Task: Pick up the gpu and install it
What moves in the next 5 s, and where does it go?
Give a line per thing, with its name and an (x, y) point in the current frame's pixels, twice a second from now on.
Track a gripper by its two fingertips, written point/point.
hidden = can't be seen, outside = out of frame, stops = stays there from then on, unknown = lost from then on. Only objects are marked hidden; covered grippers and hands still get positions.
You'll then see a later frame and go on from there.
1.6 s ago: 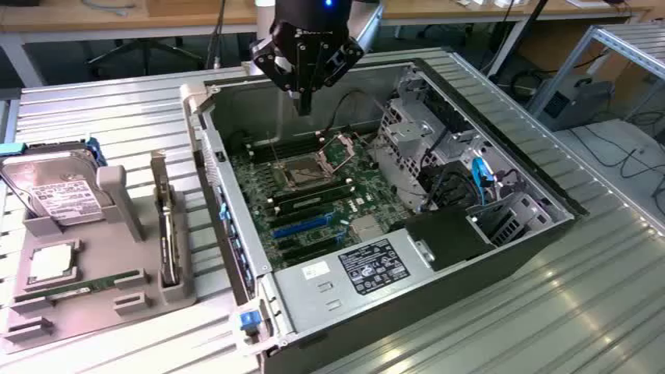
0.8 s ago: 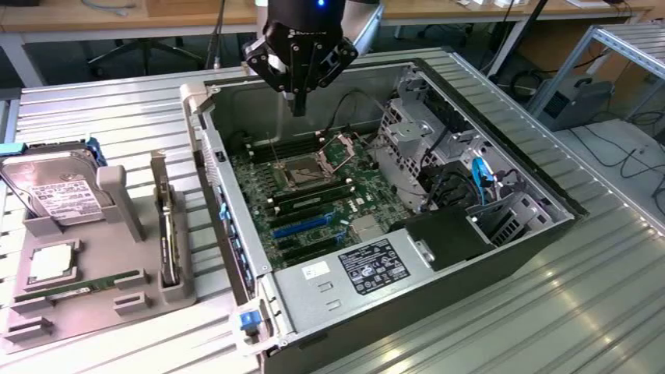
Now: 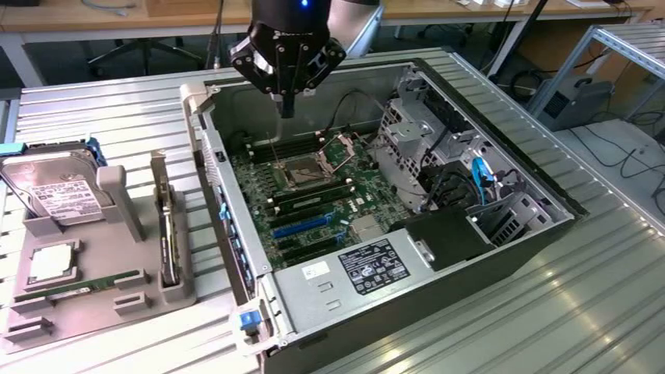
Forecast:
gripper: (286, 113)/(286, 113) (280, 114)/(280, 114) (272, 116)/(272, 116) (266, 117)/(266, 117) (262, 117)/(262, 117) (259, 118)/(259, 118) (256, 118)/(255, 118) (251, 119)/(251, 119) (248, 120)/(248, 120) (246, 120)/(245, 120) (243, 120)/(243, 120)

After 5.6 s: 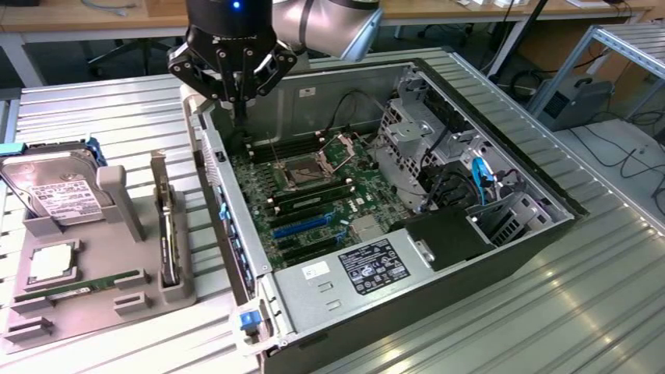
gripper: (241, 121)/(240, 121) (238, 121)/(238, 121) (236, 122)/(236, 122) (234, 122)/(234, 122) (232, 122)/(231, 122) (230, 123)/(229, 123) (227, 123)/(227, 123) (225, 124)/(225, 124) stops

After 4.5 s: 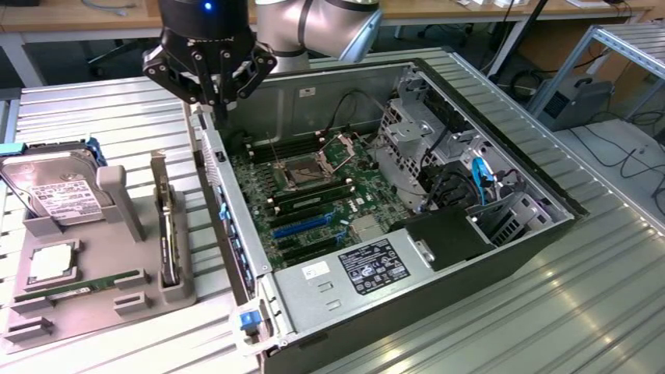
gripper: (222, 124)/(222, 124) (220, 124)/(220, 124) (219, 125)/(218, 125) (217, 125)/(217, 125) (216, 125)/(215, 125) (215, 125)/(214, 125) (214, 126)/(213, 126) (212, 126)/(211, 126) stops

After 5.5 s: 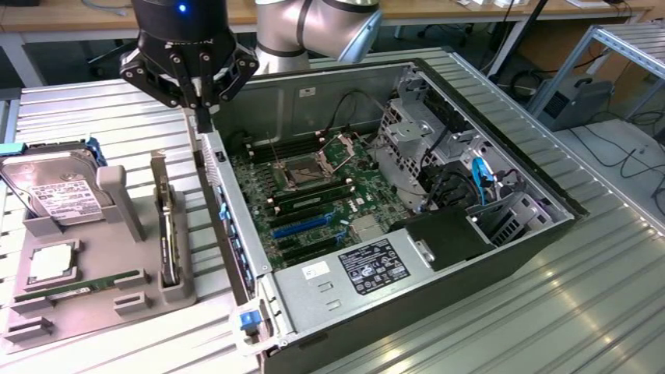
gripper: (206, 128)/(205, 128) (205, 129)/(204, 129) (205, 133)/(204, 133) (204, 137)/(203, 137) (200, 140)/(200, 140) (196, 144)/(195, 144) (192, 147)/(192, 147) (189, 150)/(188, 150) (186, 154)/(185, 154) (184, 156)/(183, 156) (181, 158)/(181, 158)

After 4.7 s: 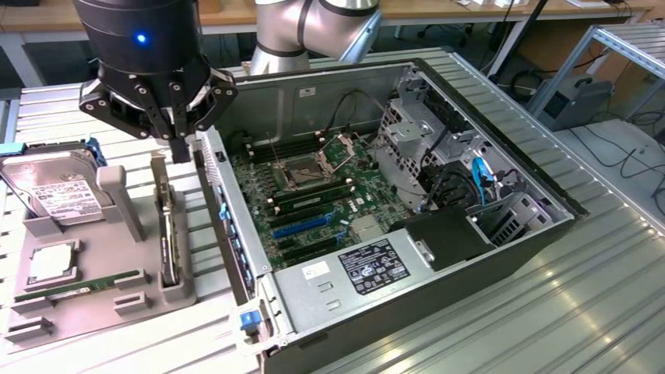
gripper: (183, 157)/(182, 157) (181, 159)/(180, 159) (176, 164)/(175, 164) (174, 166)/(174, 166) (175, 168)/(174, 168) (175, 170)/(174, 170) (176, 173)/(175, 173) (176, 174)/(176, 175) stops

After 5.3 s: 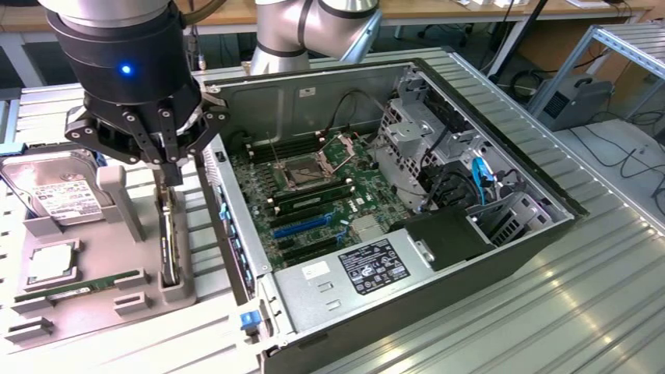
gripper: (175, 179)/(175, 179) (171, 181)/(170, 181) (167, 182)/(166, 182) (165, 183)/(165, 183) (164, 184)/(164, 184) (164, 184)/(163, 184) (164, 184)/(163, 184) (169, 184)/(158, 186) (181, 182)/(146, 188) stops

